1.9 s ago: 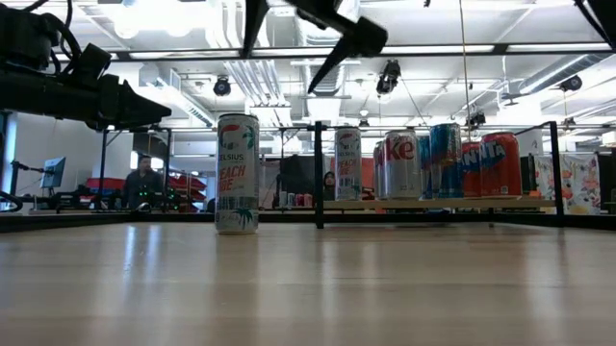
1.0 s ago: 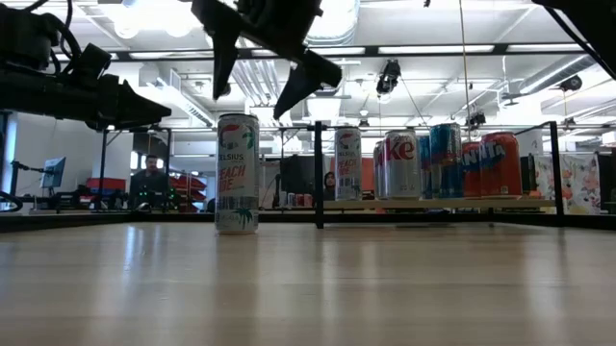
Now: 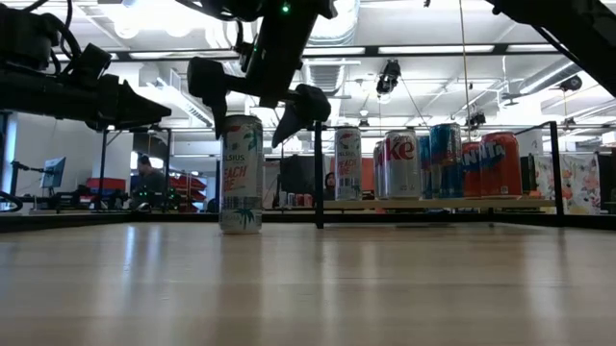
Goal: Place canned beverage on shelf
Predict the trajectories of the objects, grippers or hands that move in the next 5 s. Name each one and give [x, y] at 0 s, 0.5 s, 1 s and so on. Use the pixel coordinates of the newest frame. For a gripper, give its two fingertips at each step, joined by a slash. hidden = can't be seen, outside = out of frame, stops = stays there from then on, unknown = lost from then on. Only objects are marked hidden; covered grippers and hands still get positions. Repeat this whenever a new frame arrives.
white Celsius Peach Vibe can: [242, 175] [244, 175] [250, 175] [254, 175] [257, 176] [258, 176] [237, 172] [204, 160] [163, 146] [150, 159] [152, 164]
robot's right gripper: [217, 135]/[268, 145] [225, 124]/[277, 142] [230, 128]/[281, 147] [228, 152]/[281, 167] [233, 152]/[278, 166] [237, 153]/[271, 163] [215, 151]/[252, 158] [185, 132]/[223, 145] [140, 102]/[180, 124] [126, 117]/[167, 140] [120, 112]/[181, 143]

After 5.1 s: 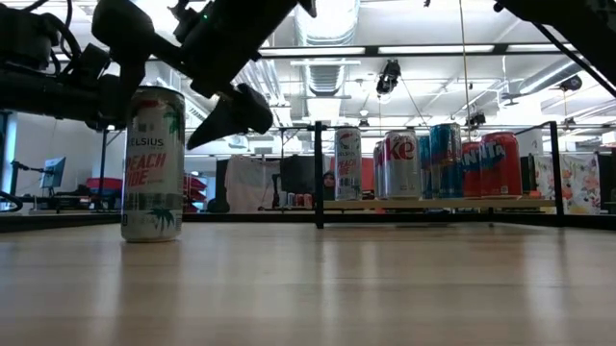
white Celsius Peach Vibe can: [153, 164] [152, 164] [151, 164] [150, 164] [152, 165] [152, 165] [152, 165] [151, 165] [153, 166] [178, 168] [209, 170]
robot's right gripper: [120, 108]/[184, 141] [164, 77]/[232, 106] [149, 79]/[221, 115] [163, 75]/[228, 106] [137, 48]/[207, 83] [128, 74]/[191, 117] [146, 66]/[203, 107] [122, 81]/[177, 116] [125, 117]/[181, 143] [146, 123]/[181, 138] [184, 131]/[221, 141]

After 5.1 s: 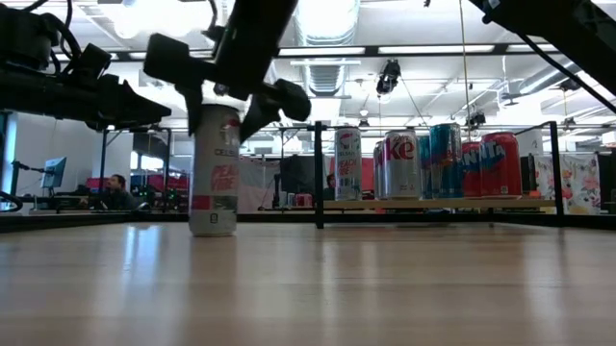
white Celsius Peach Vibe can: [215, 170] [251, 171] [295, 171] [306, 170] [317, 170] [324, 169] [324, 169] [324, 169] [324, 169] [328, 167] [334, 148]
robot's right gripper: [191, 134]/[229, 145] [226, 141]/[265, 150] [270, 151]/[309, 155] [295, 154]/[335, 157] [297, 154]/[337, 157] [290, 142]/[344, 145] [287, 144]/[349, 145] [289, 149]/[346, 151] [284, 145]/[344, 153] [297, 147]/[334, 151] [306, 118]/[342, 123]

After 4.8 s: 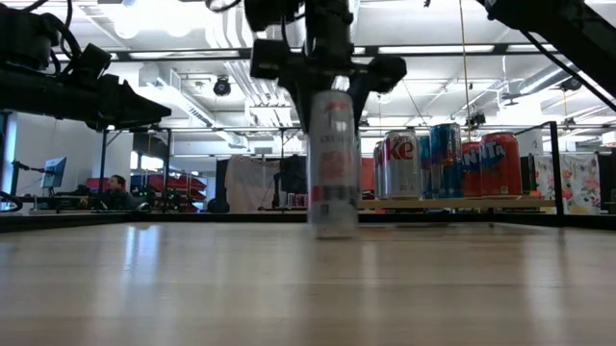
white Celsius Peach Vibe can: [333, 163] [335, 126] [348, 137] [362, 148] [353, 149] [352, 152] stops
robot's right gripper: [305, 139]/[342, 143] [312, 105]/[345, 112] [346, 109]/[377, 112] [342, 134]/[371, 136] [334, 132]/[362, 135] [335, 140]/[362, 142] [331, 140]/[361, 143] [333, 140]/[365, 143] [332, 136]/[366, 139] [335, 108]/[372, 114] [339, 72]/[377, 84]

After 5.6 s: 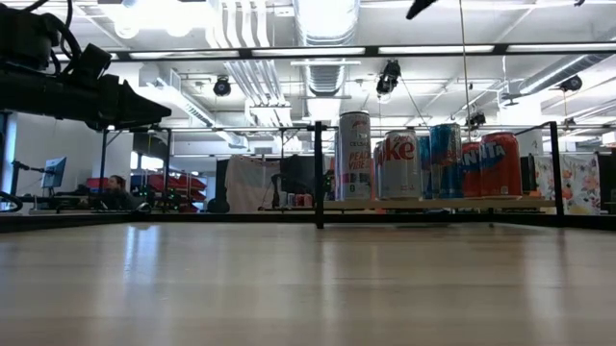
robot's right gripper: outside/[395, 26] [398, 36]/[423, 69] [428, 74]/[448, 111] [464, 90]/[478, 130] [468, 41]/[471, 88] outside/[467, 48] [489, 59]/[471, 105] [510, 108]/[486, 145] [508, 133]/[479, 151] [508, 133]/[476, 144] [507, 129]/[476, 141]

